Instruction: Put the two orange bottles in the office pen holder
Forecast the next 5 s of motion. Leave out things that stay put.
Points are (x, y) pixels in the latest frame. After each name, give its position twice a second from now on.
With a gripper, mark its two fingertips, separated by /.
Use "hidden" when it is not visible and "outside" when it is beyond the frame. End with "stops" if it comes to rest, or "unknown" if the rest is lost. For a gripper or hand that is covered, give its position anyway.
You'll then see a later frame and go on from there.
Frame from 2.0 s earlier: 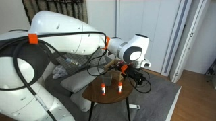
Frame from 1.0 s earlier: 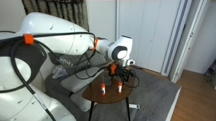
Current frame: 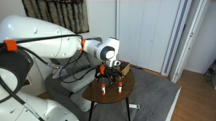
orange and white glue bottle: (103, 89) (103, 89) (103, 89) (103, 89) (104, 89) (106, 78) (105, 68) (107, 68) (109, 72) (108, 76) (108, 79)
gripper: (109, 86)/(99, 83) (111, 85)/(100, 83) (110, 86)/(100, 83) (108, 87)/(101, 85) (106, 87)/(103, 86) (109, 77)/(105, 76) (107, 63)/(104, 64) (109, 64)/(106, 65) (111, 69)/(108, 70) (110, 73)/(107, 74) (109, 76)/(106, 76)

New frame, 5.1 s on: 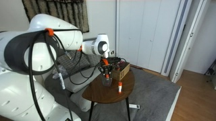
orange and white glue bottle: (120, 87) (120, 87) (120, 87) (120, 87) (120, 87) (120, 87) (119, 87) (116, 76) (112, 67) (107, 66) (107, 71)
gripper: (109, 76)/(106, 77) (111, 74)/(104, 77) (117, 71)/(108, 73) (125, 76)/(115, 78) (125, 80)/(114, 81) (124, 83)/(114, 83) (121, 84)/(116, 84) (119, 75)/(116, 75) (113, 62)/(110, 63) (107, 61)/(104, 63) (108, 66)/(105, 67)

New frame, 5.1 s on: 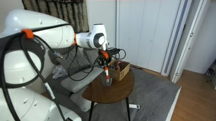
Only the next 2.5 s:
orange and white glue bottle: (107, 72) (106, 76) (105, 78) (104, 79) stops
gripper: (108, 67)/(105, 69) (107, 71)/(104, 72) (106, 73)/(103, 74) (105, 74)/(102, 76) (107, 70)/(100, 73) (109, 64)/(100, 67)

